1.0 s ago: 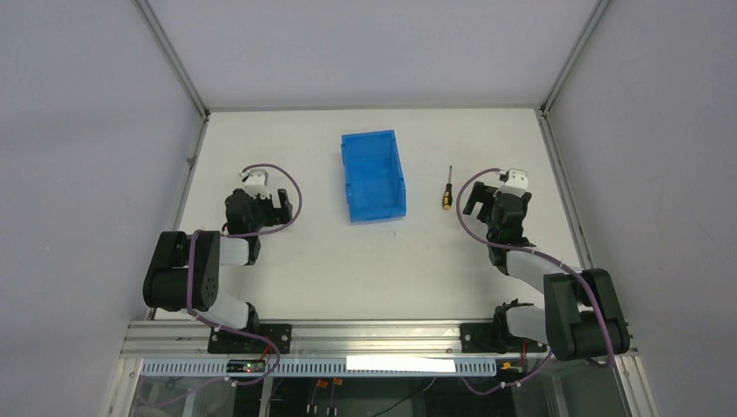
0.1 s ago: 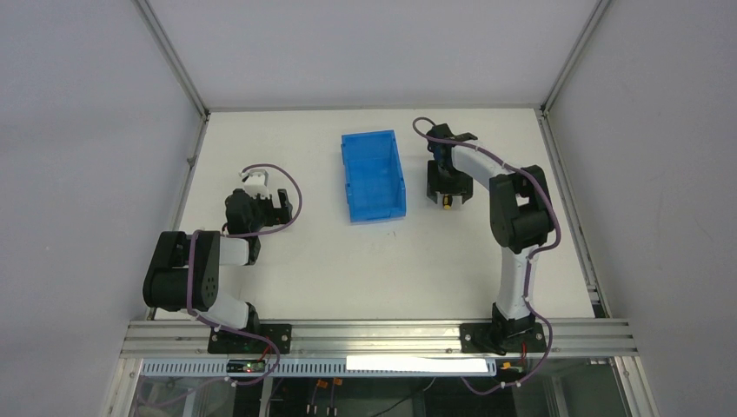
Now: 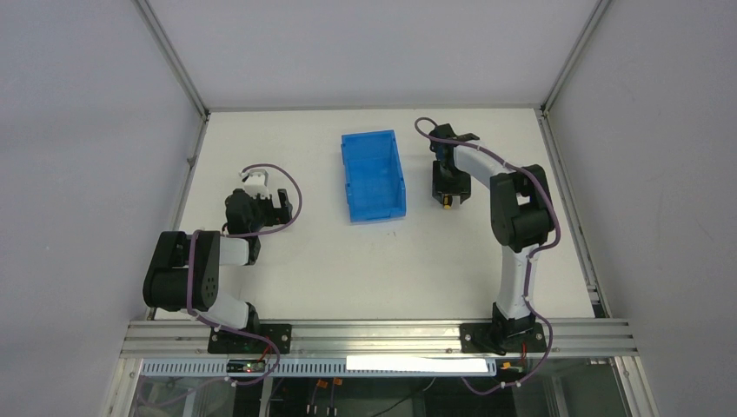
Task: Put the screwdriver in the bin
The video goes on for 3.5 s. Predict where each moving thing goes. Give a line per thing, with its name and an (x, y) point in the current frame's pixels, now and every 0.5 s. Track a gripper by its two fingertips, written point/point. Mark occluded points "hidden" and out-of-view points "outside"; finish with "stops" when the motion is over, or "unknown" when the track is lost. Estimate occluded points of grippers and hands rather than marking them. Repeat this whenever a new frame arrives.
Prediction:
screwdriver with yellow and black handle: (448, 190) (455, 188) (449, 150) (390, 149) (372, 182) (366, 189) stops
right gripper: (441, 203)/(461, 203) (450, 200)/(460, 200) (445, 163)/(454, 163) (388, 162)/(398, 160) (369, 194)/(379, 191) (360, 196)/(383, 192) (379, 157)/(401, 155) (457, 204)/(474, 207)

